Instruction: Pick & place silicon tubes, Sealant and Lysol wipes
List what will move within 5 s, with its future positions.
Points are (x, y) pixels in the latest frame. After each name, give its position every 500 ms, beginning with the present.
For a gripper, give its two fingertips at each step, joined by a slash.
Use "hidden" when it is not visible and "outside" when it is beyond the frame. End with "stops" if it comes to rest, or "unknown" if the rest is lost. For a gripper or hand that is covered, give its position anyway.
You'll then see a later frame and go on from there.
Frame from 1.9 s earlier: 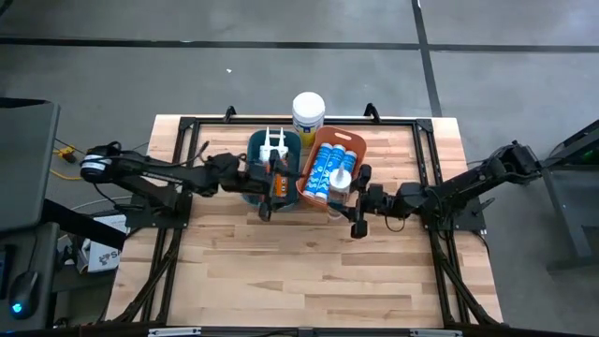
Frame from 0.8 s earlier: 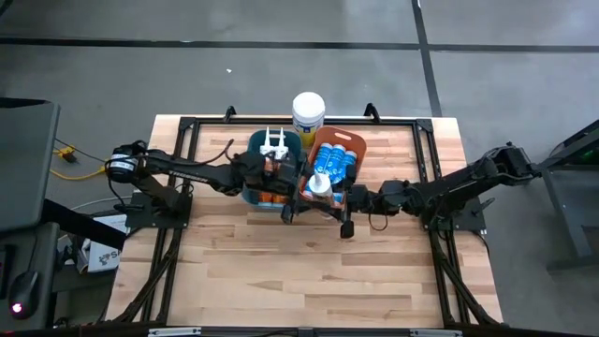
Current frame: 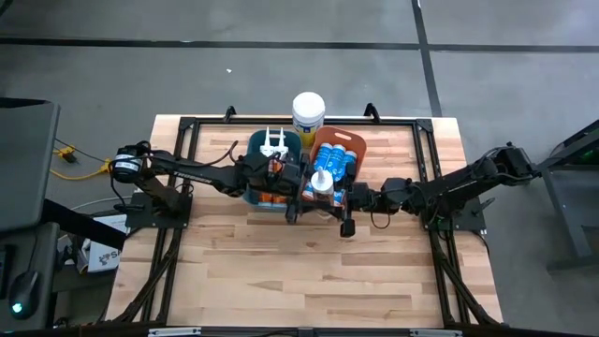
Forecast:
orange sealant tube with white nozzle: (323, 193) (322, 193) (318, 192) (317, 191) (317, 189) (318, 189) (317, 188) (307, 183) (274, 151) (262, 140) (261, 144)
robot's left gripper: (335, 183)/(331, 204) (335, 179)/(332, 200) (335, 179)/(333, 199) (334, 180)/(333, 200) (334, 183)/(333, 195) (334, 185)/(333, 197) (334, 188)/(332, 199) (322, 175)/(323, 187) (281, 136)/(286, 143) (265, 130)/(273, 135) (262, 133)/(271, 136)
robot's right gripper: (315, 202)/(316, 188) (315, 202)/(316, 189) (312, 202)/(313, 188) (310, 200)/(311, 187) (310, 199)/(311, 188) (310, 199)/(312, 188) (310, 200)/(315, 178) (338, 191)/(347, 172) (354, 189)/(368, 177) (353, 198)/(366, 185) (354, 203)/(367, 189)

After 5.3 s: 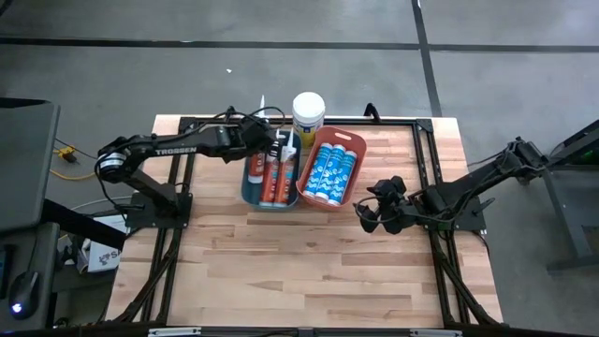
orange sealant tube with white nozzle: (258, 145) (261, 154) (262, 164) stops
robot's left gripper: (259, 135)/(268, 137) (260, 147)/(269, 149) (257, 149)/(275, 154) (252, 151)/(261, 157) (242, 167)/(242, 167) (241, 185)/(241, 185) stops
robot's right gripper: (354, 203)/(367, 189) (354, 203)/(367, 189) (354, 204)/(366, 190) (355, 205)/(367, 189) (372, 198)/(383, 181) (385, 192)/(396, 175) (385, 195)/(389, 176) (379, 191)/(383, 172) (370, 187)/(375, 169) (366, 186)/(372, 168) (369, 180)/(376, 163)

